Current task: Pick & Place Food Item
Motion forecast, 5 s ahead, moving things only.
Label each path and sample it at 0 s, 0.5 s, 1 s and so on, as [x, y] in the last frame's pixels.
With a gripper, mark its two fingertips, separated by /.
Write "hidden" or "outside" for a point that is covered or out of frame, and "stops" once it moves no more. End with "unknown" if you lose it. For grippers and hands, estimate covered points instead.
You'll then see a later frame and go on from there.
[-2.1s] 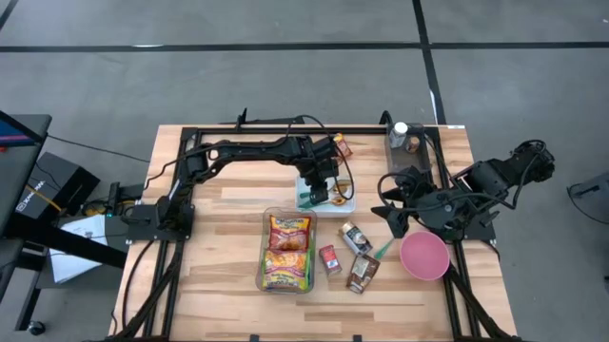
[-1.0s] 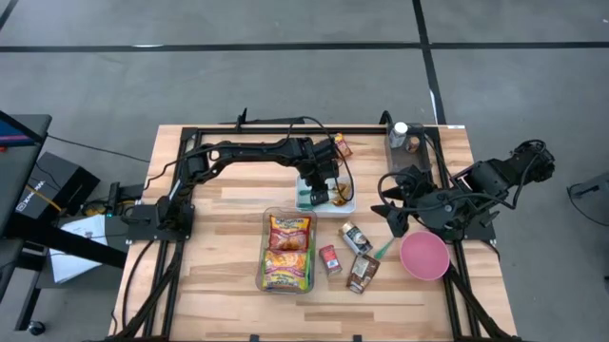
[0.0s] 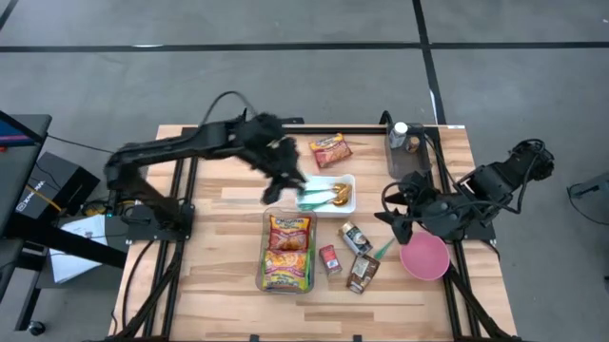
robot's left gripper: [307, 183]/[306, 189] [276, 193]/[276, 199] [276, 187]/[275, 199] stops
robot's right gripper: [375, 215]/[384, 200] [379, 215]/[388, 202] [377, 216]/[387, 204] [369, 237]/[382, 225] [359, 241]/[372, 229] [356, 251]/[369, 240] [364, 239]/[381, 229] [356, 242]/[374, 228] [350, 254]/[367, 238] [353, 254]/[370, 240] [356, 253]/[368, 242]

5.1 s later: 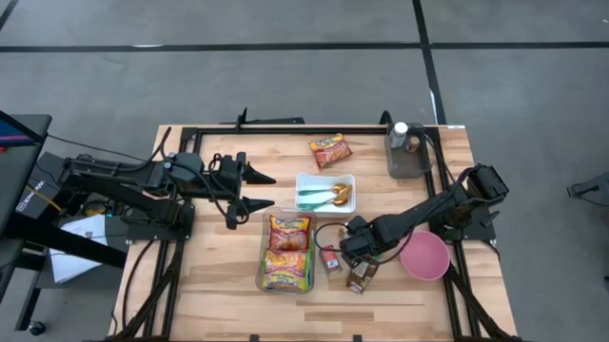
gold-lidded spice jar: [355, 238] [354, 241] [350, 228] [345, 204] [342, 185] [334, 179] [320, 178] [318, 178] [314, 180] [305, 203] [302, 226]
robot's left gripper: [276, 183]/[275, 203] [276, 183]/[275, 203] [276, 179]/[276, 198] [298, 189]/[298, 209] [318, 182]/[317, 201] [326, 177]/[324, 194] [326, 178]/[324, 195] [326, 182]/[323, 197] [324, 181]/[323, 196] [302, 206]/[299, 223] [304, 225]/[299, 242]
robot's right gripper: [356, 252]/[368, 242] [354, 257]/[366, 248] [350, 251]/[362, 243] [341, 226]/[351, 216] [338, 200]/[347, 188] [331, 198]/[340, 185] [317, 198]/[325, 185] [315, 195]/[322, 183] [314, 196]/[324, 181] [327, 221]/[334, 198] [313, 229]/[318, 204]

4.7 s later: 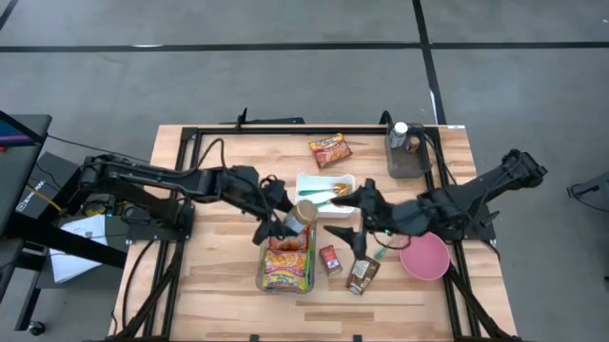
gold-lidded spice jar: [300, 218] [302, 227] [303, 227] [303, 225] [304, 225] [340, 211] [381, 187] [395, 169] [410, 152] [412, 143] [404, 148]
robot's left gripper: [302, 216]/[298, 233] [304, 226]/[299, 244] [305, 227]/[299, 244] [306, 226]/[300, 244] [306, 223]/[299, 245] [287, 187]/[285, 209] [259, 155]/[261, 176] [259, 156]/[260, 178] [258, 155]/[260, 176] [256, 143]/[260, 163] [255, 140]/[259, 160]
robot's right gripper: [324, 225]/[331, 200] [310, 233]/[314, 208] [304, 237]/[308, 212] [302, 232]/[306, 209] [304, 229]/[308, 210] [335, 212]/[343, 195] [381, 179]/[398, 175] [402, 162]/[420, 165] [408, 138]/[426, 141] [408, 131]/[425, 133] [401, 137]/[417, 140]

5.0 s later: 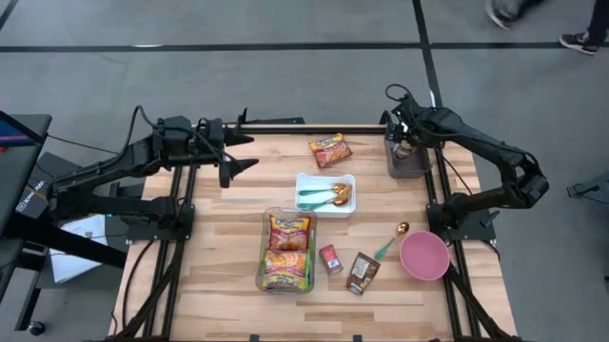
robot's left gripper: [255, 140]/[259, 160] [258, 141]/[262, 161] [260, 141]/[265, 160] [260, 142]/[265, 160] [260, 142]/[265, 160] [261, 141]/[265, 160] [265, 158]/[265, 179] [267, 150]/[266, 172] stops
robot's right gripper: [401, 137]/[417, 140] [401, 138]/[417, 142] [397, 141]/[413, 143] [394, 141]/[414, 143] [396, 133]/[418, 137] [378, 148]/[395, 149] [353, 179]/[355, 170] [353, 196]/[352, 186] [342, 232]/[345, 229] [334, 272]/[350, 271] [329, 269]/[351, 262]

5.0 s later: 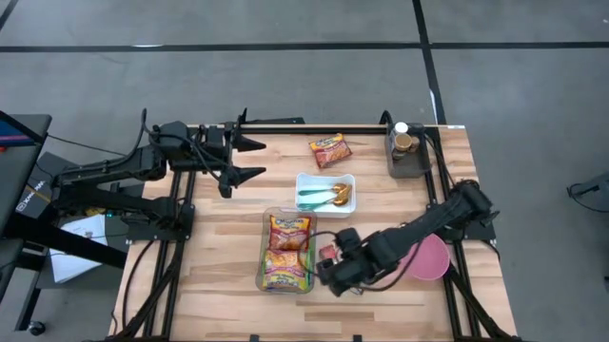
red-lidded spice tin: [330, 259] [330, 259] [330, 259] [330, 259] [330, 259] [333, 258] [339, 243] [334, 214] [329, 190] [320, 181] [311, 173]
robot's left gripper: [267, 147]/[267, 169] [268, 154]/[265, 176] [267, 154]/[264, 176] [267, 154]/[264, 176] [267, 154]/[264, 176] [267, 154]/[264, 176] [267, 154]/[264, 176] [284, 163]/[279, 185] [308, 168]/[300, 185] [318, 177]/[306, 191] [318, 172]/[307, 189]
robot's right gripper: [329, 269]/[351, 262] [325, 270]/[347, 263] [328, 270]/[349, 261] [328, 272]/[348, 262] [330, 271]/[345, 264] [338, 268]/[350, 263] [343, 254]/[355, 249] [334, 229]/[345, 222] [336, 201]/[347, 193] [329, 191]/[340, 183] [317, 190]/[327, 181]

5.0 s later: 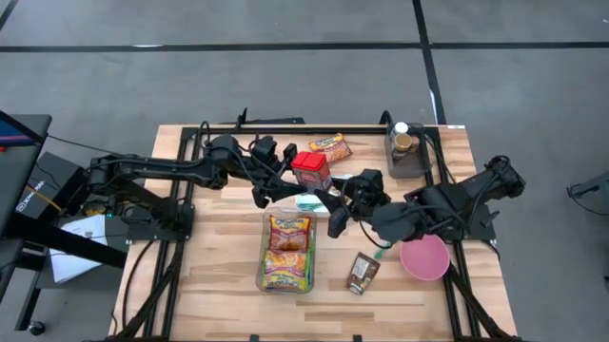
red-lidded spice tin: [311, 173] [309, 182] [307, 191] [305, 200] [300, 214] [298, 222] [299, 222] [299, 222] [301, 220] stops
robot's left gripper: [318, 172]/[307, 189] [316, 177]/[306, 192] [315, 183]/[308, 194] [301, 201]/[296, 212] [296, 220]/[291, 231] [296, 220]/[291, 230] stops
robot's right gripper: [317, 190]/[327, 181] [316, 188]/[326, 179] [314, 190]/[328, 177] [320, 211]/[331, 194] [311, 219]/[319, 201] [307, 217]/[313, 200] [300, 225]/[306, 204] [298, 225]/[305, 204] [297, 220]/[305, 200] stops

